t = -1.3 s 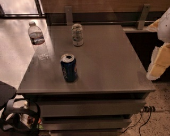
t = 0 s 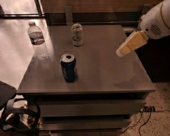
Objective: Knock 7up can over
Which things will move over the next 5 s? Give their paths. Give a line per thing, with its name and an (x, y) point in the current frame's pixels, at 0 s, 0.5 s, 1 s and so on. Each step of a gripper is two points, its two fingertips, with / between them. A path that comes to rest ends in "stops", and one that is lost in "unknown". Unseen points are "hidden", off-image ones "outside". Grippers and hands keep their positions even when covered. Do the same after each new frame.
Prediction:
robot gripper with yellow fingers: (119, 53)/(144, 22) (106, 43)/(133, 19) (101, 40)/(129, 18) (96, 38)/(122, 17) (88, 37)/(113, 16) (82, 37)/(105, 18) (76, 38)/(97, 23) (71, 40)/(92, 26) (71, 38)/(86, 28) (72, 35)/(81, 29) (73, 34)/(82, 28)

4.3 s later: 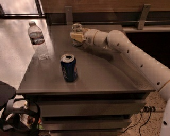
silver 7up can: (78, 35) (79, 34) (80, 32) (84, 30) (87, 30) (88, 32) (85, 36) (83, 40) (82, 41) stops
robot gripper with yellow fingers: (71, 35)/(81, 29) (72, 34)/(82, 28) (74, 33)/(83, 27) (77, 31)/(86, 25) (80, 31)/(88, 25) (81, 35)/(88, 29) (78, 40)/(86, 33) (77, 44)/(84, 37) (76, 45)/(83, 38) (76, 45)/(83, 38) (74, 48)/(86, 36)

